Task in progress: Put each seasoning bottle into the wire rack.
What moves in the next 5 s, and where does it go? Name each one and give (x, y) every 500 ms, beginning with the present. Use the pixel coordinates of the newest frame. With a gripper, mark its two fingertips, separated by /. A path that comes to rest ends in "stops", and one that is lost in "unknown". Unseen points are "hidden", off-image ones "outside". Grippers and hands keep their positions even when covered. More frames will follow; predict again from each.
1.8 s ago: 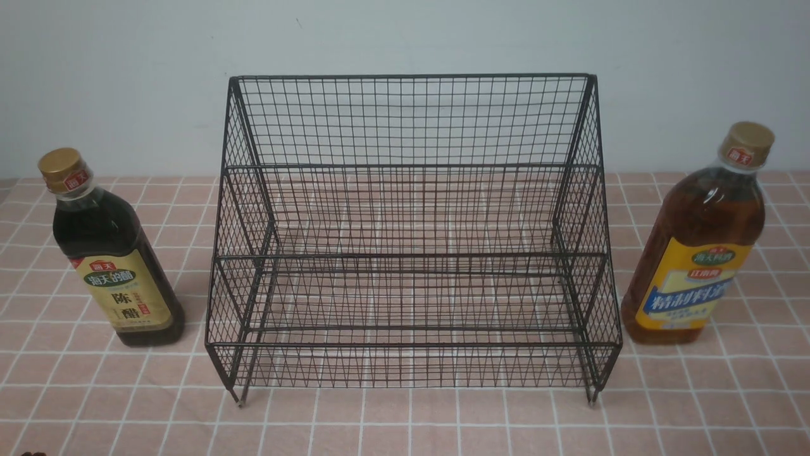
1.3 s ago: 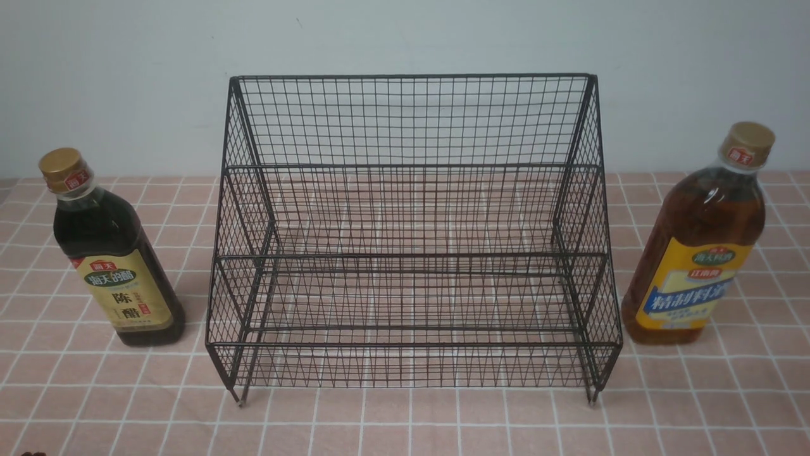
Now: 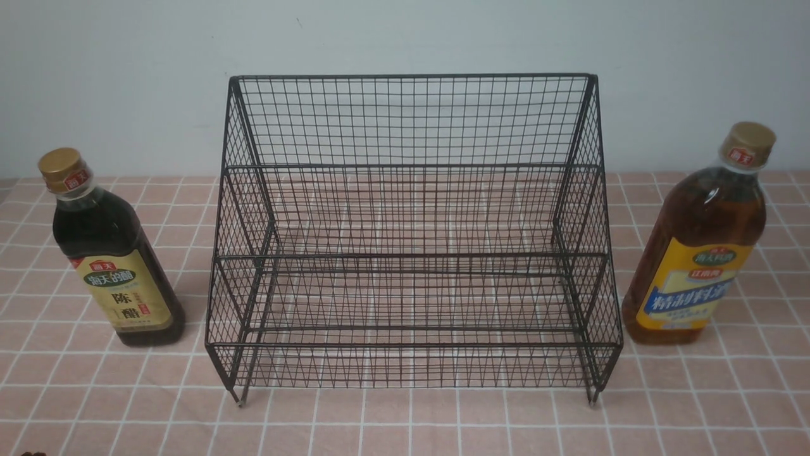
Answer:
amber cooking wine bottle: (700, 243) (700, 243) (701, 244) (726, 220) (768, 103) (609, 77) (519, 110) (533, 108) (547, 107) (559, 106) (565, 113)
right gripper: outside (743, 88)/(750, 145) (700, 130)/(703, 174) (702, 152)/(696, 193) outside outside (493, 0)/(484, 5) (520, 0)/(511, 3) (548, 0)/(539, 1) (572, 0)/(564, 0) (587, 0)/(580, 0)

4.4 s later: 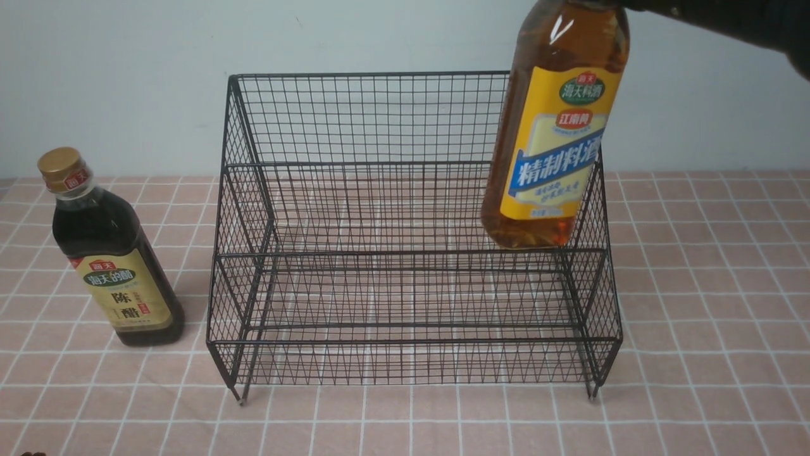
amber cooking wine bottle: (558, 105) (564, 111) (551, 150) (525, 201) (500, 210) stops
right gripper: (570, 0)/(561, 0) (584, 0)/(577, 0) (571, 24)/(556, 40) (538, 56)/(512, 92) (495, 53)/(470, 90) outside outside outside outside outside outside

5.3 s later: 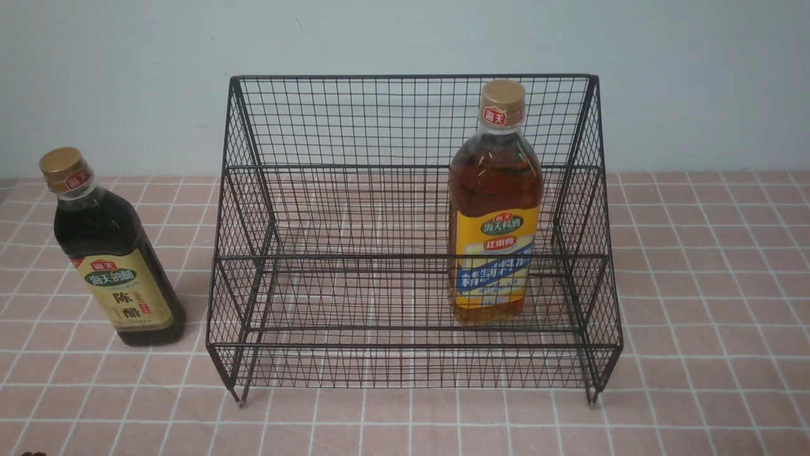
dark vinegar bottle: (113, 255) (113, 255) (113, 255) (113, 255) (113, 255) (113, 256) (104, 252) (79, 135) (143, 55) (271, 49) (238, 73)
left gripper: outside outside outside outside (38, 84)/(73, 154) (94, 143)/(124, 189) (100, 160)/(137, 196) outside outside outside (240, 0)/(259, 0)

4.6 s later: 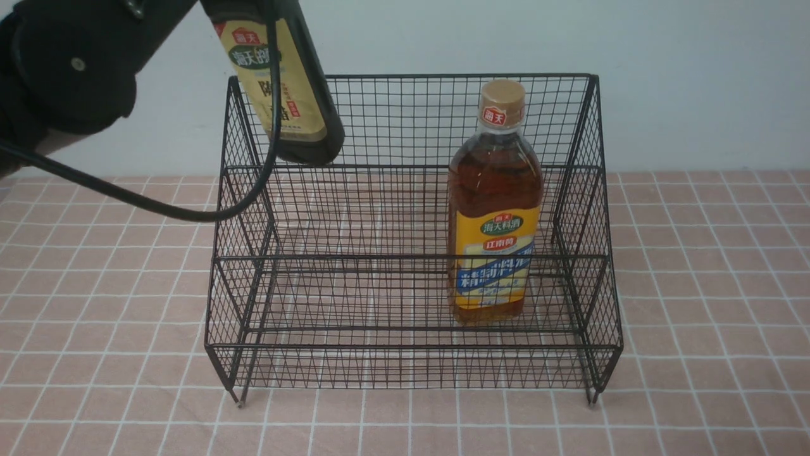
dark vinegar bottle: (266, 49) (247, 82) (283, 122) (295, 142) (305, 158) stops
left gripper: outside (251, 0)/(270, 4) (297, 2)/(317, 24) (313, 11)/(330, 42) (308, 14)/(322, 48) (225, 35)/(225, 58) (190, 175)/(133, 228) outside outside (13, 426)/(32, 427) (37, 448)/(53, 449)

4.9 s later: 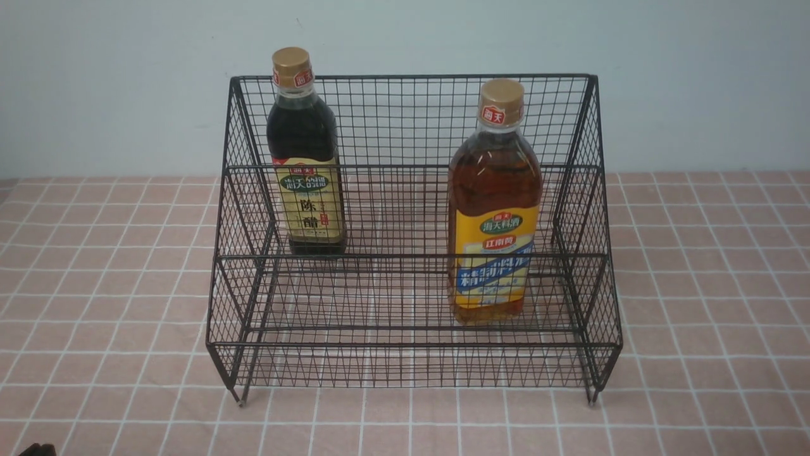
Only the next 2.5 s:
left gripper: (34, 447)/(51, 448) (48, 452)/(63, 452) stops

